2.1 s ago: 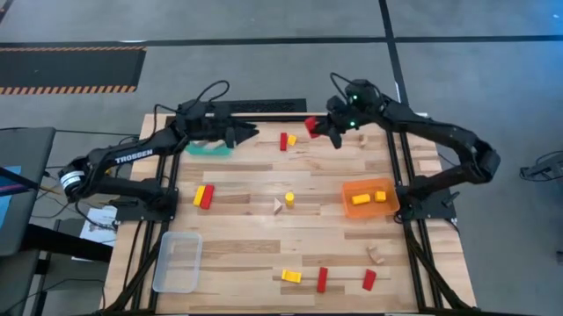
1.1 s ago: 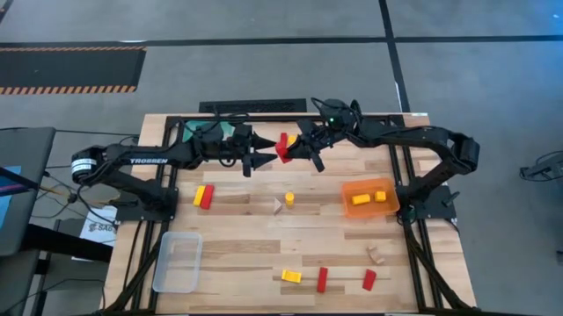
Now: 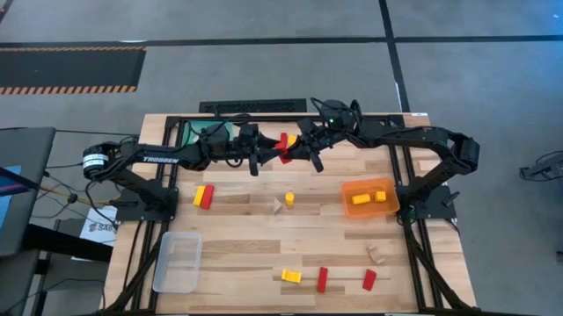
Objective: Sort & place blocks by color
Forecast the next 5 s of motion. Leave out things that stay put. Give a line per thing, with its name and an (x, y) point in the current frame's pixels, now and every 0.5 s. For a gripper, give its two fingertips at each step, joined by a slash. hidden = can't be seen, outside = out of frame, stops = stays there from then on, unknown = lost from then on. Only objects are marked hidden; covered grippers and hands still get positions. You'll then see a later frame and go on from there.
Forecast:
red arch block: (283, 153) (279, 150) (238, 199) (197, 247) (180, 265) stops
robot's left gripper: (283, 145)/(284, 151) (278, 141)/(279, 146) (229, 192)/(229, 195) (184, 254)/(188, 258) (176, 258)/(186, 265) (192, 220)/(207, 227) (207, 181)/(219, 187) (269, 183)/(270, 195) (284, 192)/(282, 205) stops
robot's right gripper: (283, 156)/(283, 155) (284, 152)/(283, 149) (291, 146)/(290, 136) (291, 154)/(289, 144) (295, 169)/(293, 158) (302, 185)/(301, 174) (300, 193)/(305, 183) (335, 228)/(344, 217) (372, 258)/(386, 250) (365, 274)/(379, 269) (363, 281)/(379, 280)

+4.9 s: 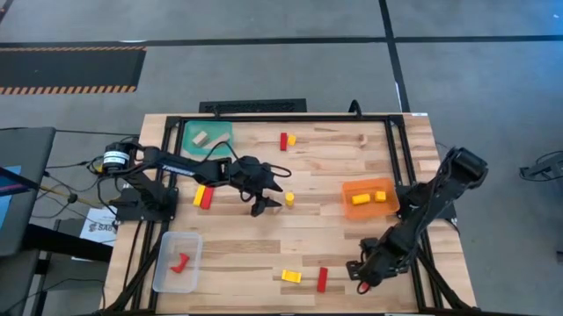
short red rectangular block: (369, 280) (368, 280) (358, 278) (340, 212) (324, 165) (306, 153) (297, 153) (296, 153) (296, 152) (294, 156) hidden
robot's left gripper: (282, 191)/(281, 204) (282, 192)/(281, 205) (284, 187)/(283, 200) (291, 166)/(288, 175) (299, 172)/(292, 168) (302, 160)/(292, 152) (299, 159)/(293, 153) (298, 157)/(294, 153) (295, 153)/(295, 153) (296, 148)/(295, 148) (256, 184)/(256, 184)
robot's right gripper: (363, 281)/(379, 280) (361, 280)/(376, 279) (352, 272)/(358, 272) (338, 203)/(340, 200) (322, 165)/(323, 158) (307, 151)/(307, 145) (298, 155)/(299, 148) (297, 157)/(298, 150) (297, 158)/(298, 149) (314, 161)/(317, 140) (314, 165)/(319, 147)

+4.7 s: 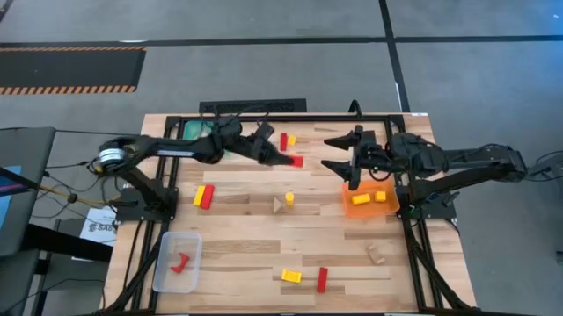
short red rectangular block: (293, 161) hidden hidden hidden (179, 251) stops
robot's left gripper: (292, 161)/(292, 161) (226, 202)/(226, 202) (185, 255)/(185, 255) (174, 249)/(175, 252) (171, 243)/(174, 253) (177, 238)/(180, 250) (227, 192)/(234, 202) (268, 192)/(269, 205) (271, 193)/(267, 206) (271, 207)/(263, 218) (281, 204)/(274, 216)
robot's right gripper: (321, 161)/(324, 141) (304, 171)/(309, 153) (290, 177)/(293, 160) (289, 172)/(292, 156) (289, 172)/(293, 156) (289, 172)/(293, 157) (291, 185)/(294, 173) (310, 217)/(316, 204) (318, 224)/(325, 211) stops

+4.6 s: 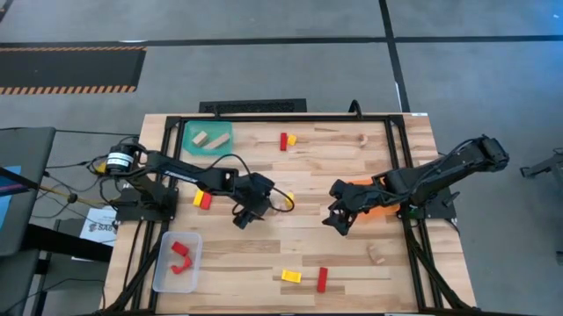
plain wooden triangle block: (278, 206) (278, 206) (278, 206) (278, 206) (276, 206) (271, 206) (267, 206) (262, 195) (249, 165) (235, 136) (218, 130)
robot's left gripper: (273, 207)/(265, 218) (281, 204)/(274, 216) (283, 202)/(276, 213) (282, 201)/(276, 213) (275, 200)/(270, 212) (273, 197)/(269, 209) (268, 199)/(265, 211) (268, 201)/(265, 213) (267, 203)/(266, 209) (250, 135)/(252, 141) (219, 127)/(223, 130)

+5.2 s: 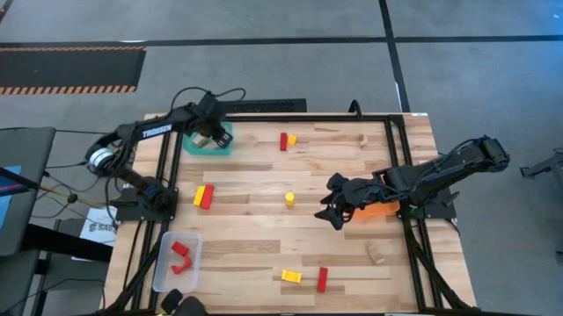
plain wooden arch block: (375, 255) (375, 255) (375, 255) (375, 255) hidden hidden hidden hidden hidden (314, 191) (295, 179)
robot's left gripper: (218, 130)/(222, 134) (214, 129)/(218, 133) (208, 118)/(217, 126) (264, 155)/(267, 165) (266, 182)/(265, 192) (274, 177)/(273, 188) (263, 161)/(264, 172) (260, 159)/(262, 169) (267, 158)/(268, 168) (289, 175)/(286, 182) (292, 168)/(288, 183)
robot's right gripper: (314, 216)/(320, 203) (315, 216)/(320, 203) (315, 216)/(320, 202) (316, 217)/(323, 204) (365, 261)/(378, 252) (372, 262)/(388, 256) (371, 268)/(385, 258) (375, 265)/(383, 260) (339, 237)/(342, 233) (312, 201)/(313, 195) (292, 190)/(292, 185)

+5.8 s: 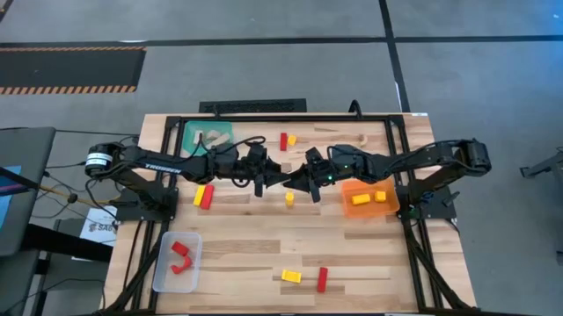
plain wooden arch block: (287, 174) (260, 147) (245, 141) (233, 139) (221, 138) stops
robot's left gripper: (291, 169)/(291, 173) (271, 148)/(272, 152) (207, 125)/(212, 126) (207, 132)/(215, 133) (223, 122)/(235, 128) (249, 152)/(252, 165) (234, 168)/(237, 182) (206, 173)/(219, 179) (204, 184)/(216, 190) (205, 186)/(217, 193) (208, 189)/(212, 191)
robot's right gripper: (283, 187)/(283, 183) (287, 187)/(290, 176) (289, 187)/(293, 177) (289, 192)/(293, 182) (289, 189)/(294, 180) (293, 189)/(299, 181) (295, 196)/(299, 184) stops

